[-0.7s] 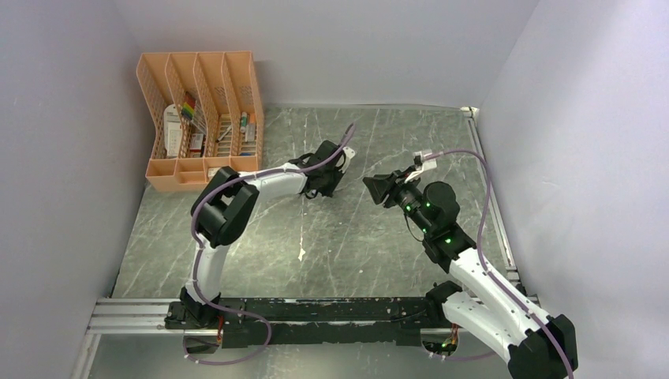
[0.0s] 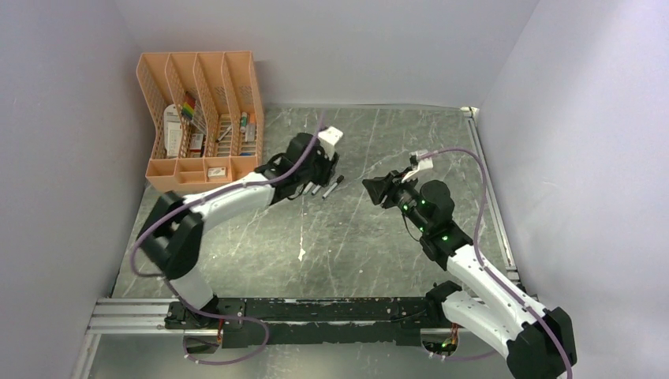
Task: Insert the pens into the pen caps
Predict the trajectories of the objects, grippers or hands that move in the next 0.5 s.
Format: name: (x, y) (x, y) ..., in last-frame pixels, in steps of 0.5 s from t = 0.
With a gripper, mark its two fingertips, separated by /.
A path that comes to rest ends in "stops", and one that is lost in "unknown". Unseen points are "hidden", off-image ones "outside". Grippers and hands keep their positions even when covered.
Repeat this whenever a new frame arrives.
robot's left gripper: (325, 166)/(334, 173) (317, 144)/(331, 150)

